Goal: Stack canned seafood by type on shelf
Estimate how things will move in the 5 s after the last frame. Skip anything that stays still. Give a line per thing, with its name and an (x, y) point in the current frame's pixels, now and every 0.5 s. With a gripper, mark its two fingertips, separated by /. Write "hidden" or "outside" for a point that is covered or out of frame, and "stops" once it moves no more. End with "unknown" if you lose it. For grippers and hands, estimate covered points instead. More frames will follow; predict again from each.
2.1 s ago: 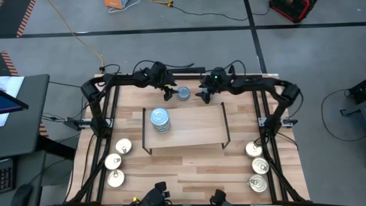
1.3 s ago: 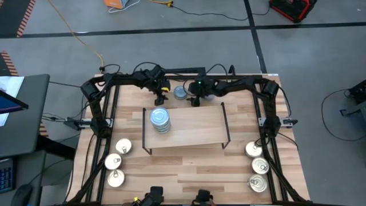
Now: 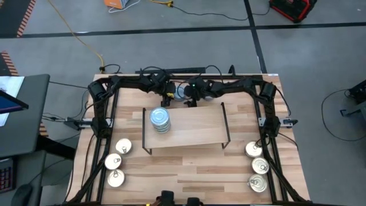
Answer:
silver tuna can with green label: (180, 93) (179, 94) (181, 95) (182, 95) (183, 95) (184, 95) (185, 93) (186, 90) (186, 87) (183, 88) (178, 94)
robot's left gripper: (176, 95)/(175, 101) (173, 96)/(173, 102) (170, 95)/(170, 101) (168, 87)/(169, 94) (168, 86)/(169, 92) (168, 87)/(169, 94) (169, 89)/(170, 95) (169, 89)/(169, 96) (168, 81)/(169, 88) (160, 70)/(161, 79) (162, 88)/(162, 98)
robot's right gripper: (182, 104)/(183, 95) (175, 102)/(175, 92) (176, 102)/(176, 92) (182, 100)/(184, 90) (181, 96)/(185, 88) (180, 99)/(186, 91) (178, 95)/(184, 88) (183, 94)/(185, 91) (186, 91)/(188, 87) (185, 91)/(187, 85) (177, 98)/(177, 91)

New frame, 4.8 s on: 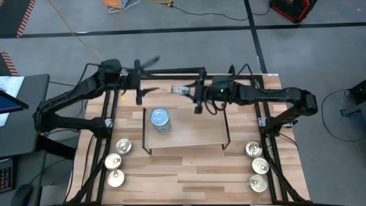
silver tuna can with green label: (181, 90) (174, 99) (169, 104) (164, 108) (161, 113) (160, 116) (162, 115) (161, 114) stops
robot's left gripper: (160, 78)/(160, 88) (161, 92)/(162, 102) (154, 98)/(154, 109) (149, 106)/(149, 117) (154, 112)/(153, 123) (155, 113)/(154, 124) (155, 113)/(154, 123) (155, 113)/(154, 123) (155, 113)/(154, 123) (153, 107)/(153, 118) (148, 108)/(149, 118)
robot's right gripper: (181, 94)/(182, 87) (175, 101)/(176, 94) (170, 113)/(171, 106) (160, 116)/(160, 109) (162, 117)/(162, 107) (162, 123)/(161, 112) (162, 124)/(161, 113) (163, 123)/(162, 112) (165, 129)/(163, 118) (178, 105)/(179, 95) (203, 92)/(208, 83)

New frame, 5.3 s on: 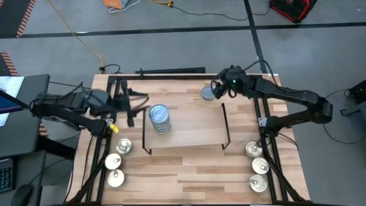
robot's left gripper: (149, 95)/(151, 105) (142, 95)/(143, 105) (147, 132)/(143, 142) (142, 145)/(137, 155) (147, 151)/(141, 161) stops
robot's right gripper: (213, 81)/(219, 75) (221, 90)/(226, 83) (212, 139)/(211, 128) (228, 164)/(229, 155) (253, 148)/(259, 143) (250, 144)/(255, 141) (251, 142)/(255, 140) (246, 145)/(249, 144) (237, 157)/(240, 155) (244, 158)/(248, 154) (245, 156)/(258, 149)

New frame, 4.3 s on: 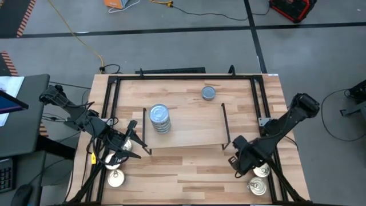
gold pull-tab can: hidden hidden (243, 150) (242, 150) (233, 167) (207, 139) (203, 132) (207, 131) (211, 129) (213, 128) (214, 128)
robot's left gripper: (146, 148)/(141, 158) (146, 148)/(141, 158) (146, 148)/(141, 158) (147, 147)/(142, 157) (147, 147)/(142, 157) (147, 147)/(142, 157) (147, 147)/(142, 157) (147, 145)/(143, 155) (147, 145)/(143, 155) (149, 139)/(145, 150) (150, 135)/(147, 145)
robot's right gripper: (240, 155)/(243, 153) (248, 156)/(259, 149) (243, 153)/(256, 146) (240, 154)/(247, 150) (241, 175)/(246, 170) (206, 144)/(210, 139) (200, 129)/(204, 125) (202, 128)/(209, 123) (198, 117)/(204, 112) (206, 131)/(208, 116) (214, 128)/(215, 112)

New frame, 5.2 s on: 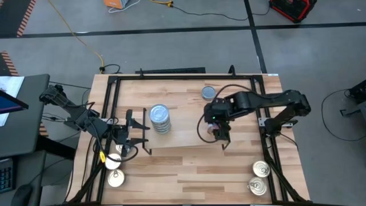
gold pull-tab can: (214, 129) (210, 127) (207, 125) (201, 122) (200, 124) stops
pull-tab can with blue label: (261, 169) (261, 169) (261, 169) (261, 169) (261, 169) (261, 169) (261, 169) (261, 169) (260, 169) (258, 168) (244, 164)
robot's right gripper: (213, 132)/(213, 116) (217, 136)/(217, 125) (205, 131)/(205, 125) (202, 130)/(205, 122) (209, 132)/(213, 125) (216, 129)/(221, 122) (238, 152)/(244, 141) (249, 166)/(255, 155) (257, 168)/(264, 160) (251, 166)/(258, 159) (234, 164)/(240, 157)

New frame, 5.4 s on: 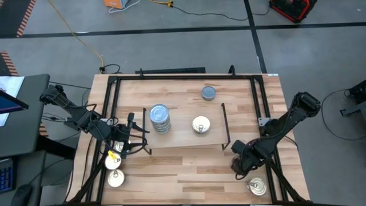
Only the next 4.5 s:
pull-tab can with blue label: (240, 164) (238, 164) (238, 164) (238, 164) (240, 162) (239, 156) (237, 148) (236, 141) stops
robot's right gripper: (238, 163)/(245, 155) (245, 157)/(248, 152) (243, 154)/(245, 152) (242, 159)/(245, 155) (243, 158)/(244, 157) (250, 149)/(251, 148) (250, 152)/(252, 151) (245, 156)/(248, 153) (234, 151)/(246, 142) (236, 145)/(248, 137)

